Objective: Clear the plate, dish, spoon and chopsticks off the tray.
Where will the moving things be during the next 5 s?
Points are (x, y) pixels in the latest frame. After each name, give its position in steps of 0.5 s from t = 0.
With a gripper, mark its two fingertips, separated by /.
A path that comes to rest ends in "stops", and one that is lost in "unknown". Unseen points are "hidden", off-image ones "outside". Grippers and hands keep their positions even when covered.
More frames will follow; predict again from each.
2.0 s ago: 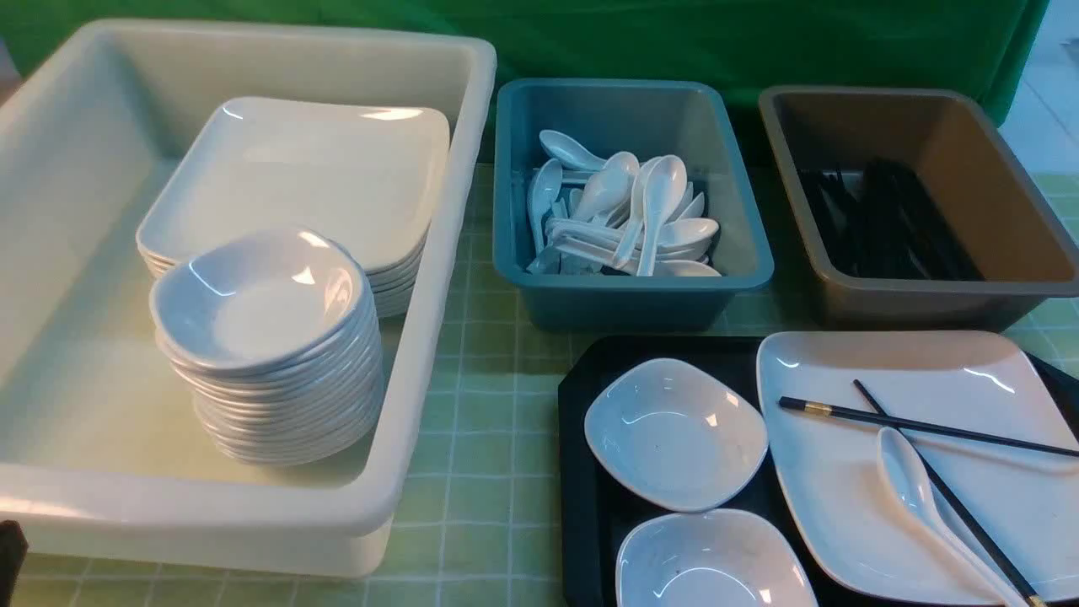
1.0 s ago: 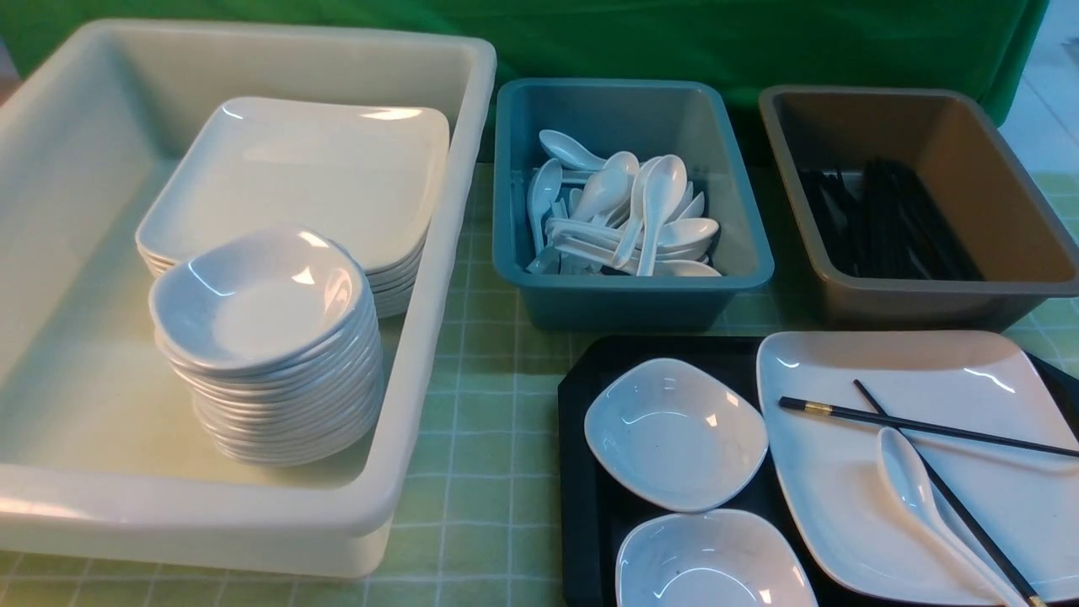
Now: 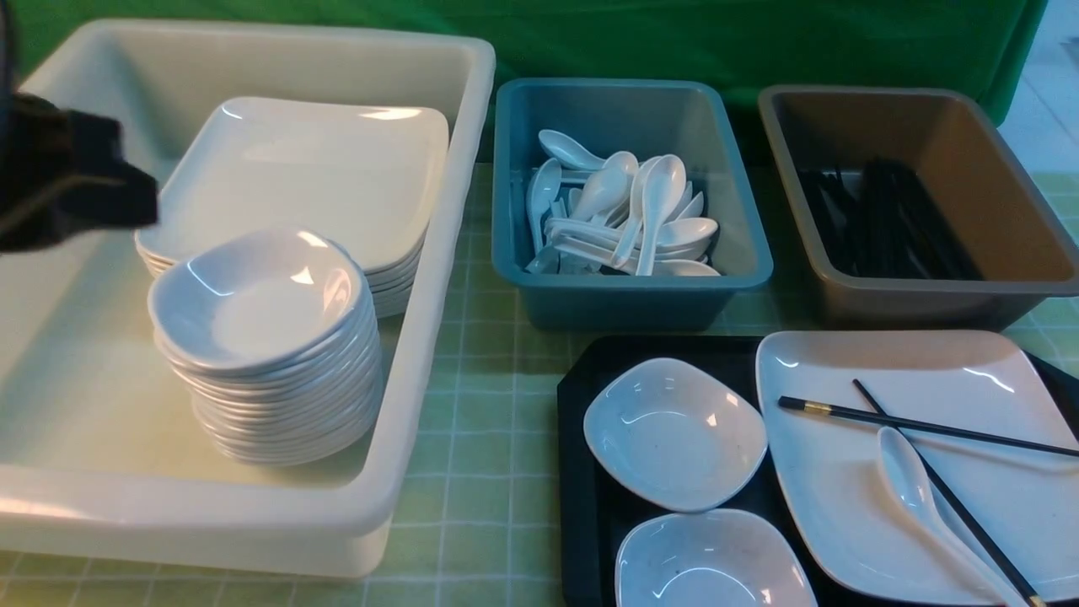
white soup spoon: (932, 504) (932, 504) (929, 506) (887, 468) (750, 235) (664, 157) (647, 216) stops
black chopstick with gold band: (929, 428) (929, 428) (930, 429) (934, 430) (934, 430) (934, 430) (934, 430) (941, 434) (968, 450) (957, 414) (972, 242)
black chopstick with gold band: (951, 497) (951, 497) (956, 496) (978, 491) (979, 491) (980, 491) (980, 491) (981, 488) (983, 475) (980, 437) (990, 264)
robot's left gripper: (138, 193)/(140, 193) (556, 481)/(556, 481) (669, 440)/(670, 440) (668, 419)/(668, 420) (600, 95)/(600, 95) (581, 136)/(581, 136) (570, 189)/(570, 189) (563, 214)/(564, 214) (577, 219)/(577, 219) (649, 344)/(649, 344) (729, 250)/(730, 250)
robot's right gripper: outside (1008, 577)/(1033, 565) (936, 570)/(971, 552) (930, 541)/(943, 535) (749, 131)/(760, 130) (684, 149)/(729, 147) (977, 378)/(1014, 357) (926, 447)/(980, 414) (938, 452)/(941, 450) (917, 445)/(921, 443) (934, 238)/(938, 237)

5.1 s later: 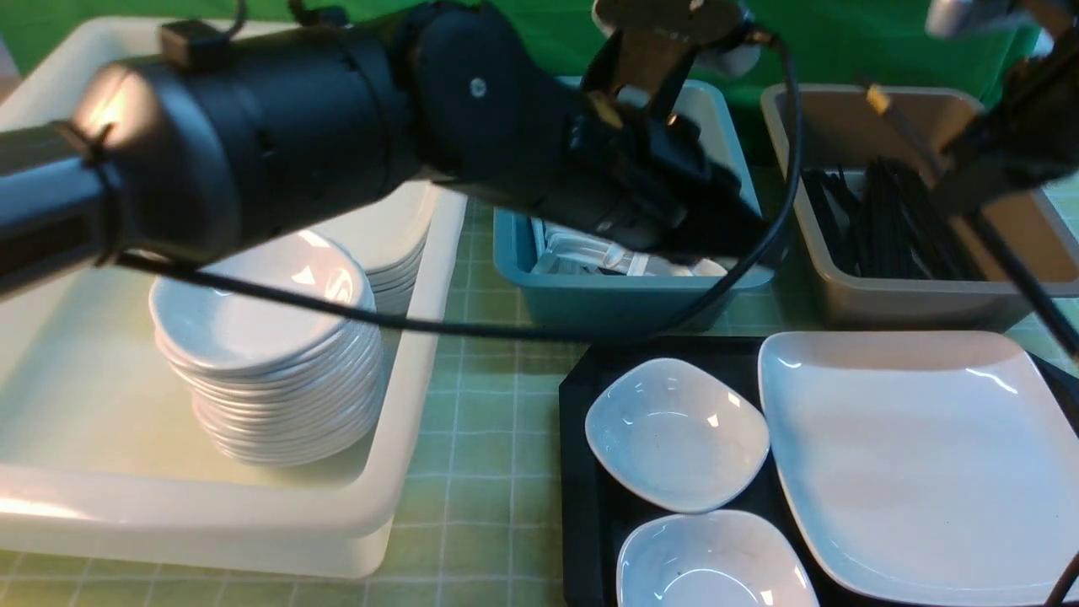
black chopstick with gold band: (974, 219) (954, 123) (901, 177) (873, 231) stops
black chopstick with gold band: (991, 241) (959, 139) (901, 185) (867, 228) stops
small white dish: (713, 573) (713, 573) (713, 573) (713, 573) (713, 573) (666, 488) (577, 328) (488, 169) (248, 185) (245, 286) (251, 293)
robot's left gripper: (740, 228)/(740, 228) (753, 241)/(754, 241) (748, 267)/(748, 267) (637, 407)/(637, 408) (644, 487)/(673, 516) (632, 522)/(679, 569) (671, 530)/(676, 534) (492, 166)/(496, 166) (151, 198)/(154, 196) (136, 310)/(180, 286) (341, 256)/(351, 255)
robot's right gripper: (938, 211)/(942, 210) (918, 74)/(921, 74) (901, 152)/(934, 152) (1052, 161)/(1054, 161) outside (988, 380)/(989, 380) (951, 372)/(952, 371) (935, 190)/(935, 189) (557, 225)/(557, 224) (539, 209)/(540, 208) (945, 194)/(947, 193)

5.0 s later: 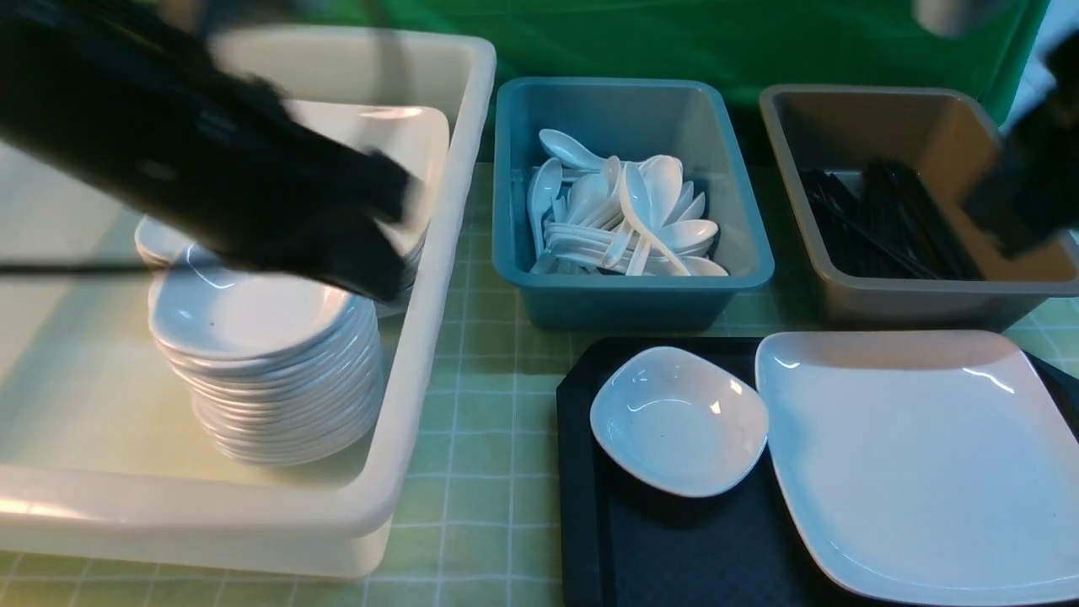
small white dish: (679, 422) hidden hidden (632, 318) (427, 132) (228, 208) (250, 274) (255, 287) stops
robot's left gripper: (386, 277)/(392, 277) (663, 451)/(702, 497) (675, 453)/(713, 511) (714, 398)/(717, 401) outside (287, 215)/(292, 216) (268, 239)/(349, 251) (674, 306)/(677, 306) (754, 334)/(813, 346) (762, 365)/(809, 374) (785, 369)/(795, 370)
robot's right gripper: (971, 211)/(972, 210) outside (1067, 422)/(1068, 422) (1055, 380)/(1056, 380) (873, 94)/(874, 94) (573, 167)/(574, 166) (658, 155)/(659, 154) outside outside outside outside

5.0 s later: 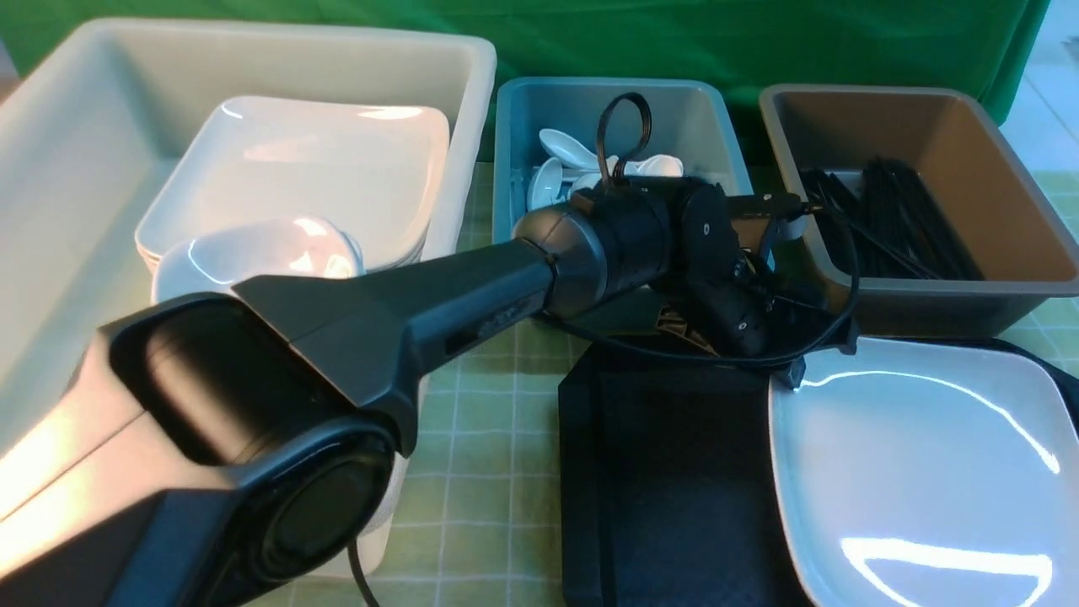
white square plate: (931, 481) (870, 414) (644, 212) (366, 65) (330, 102) (293, 138) (280, 165) (293, 182) stops
robot's left gripper: (785, 369)/(795, 370) (797, 284)/(800, 285) outside outside (79, 70)/(81, 67) (150, 154)/(162, 140) (113, 183)/(177, 141) (102, 182)/(171, 144) (272, 75)/(273, 75) (270, 314)/(270, 314) (126, 401)/(126, 401)

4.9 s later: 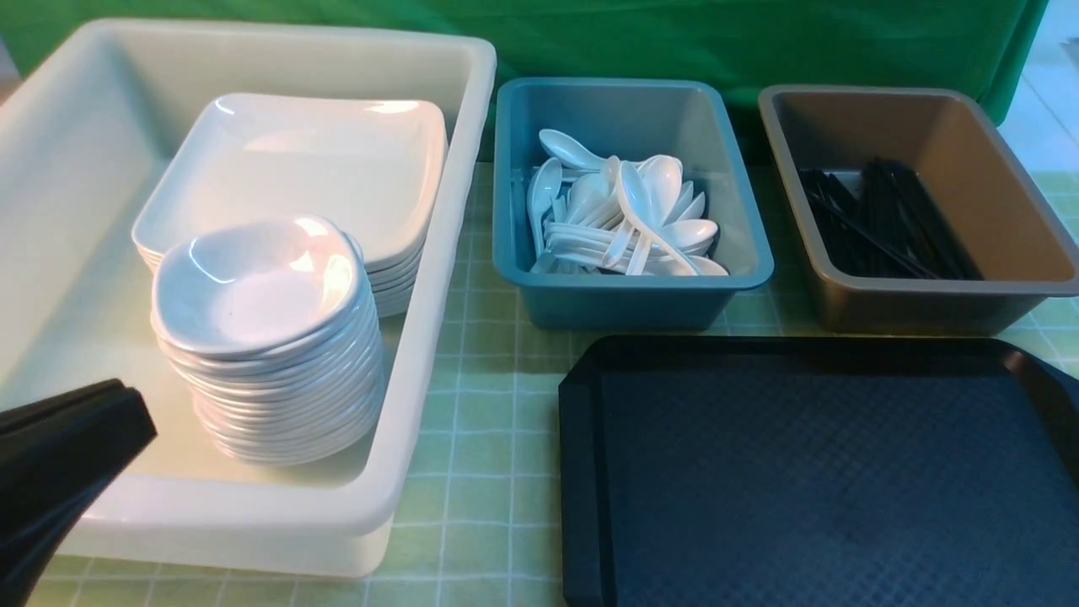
robot's left gripper: (132, 406)/(132, 406) (112, 393)/(112, 393) (76, 387)/(76, 388) (24, 524)/(24, 524) (28, 550)/(28, 550) stops

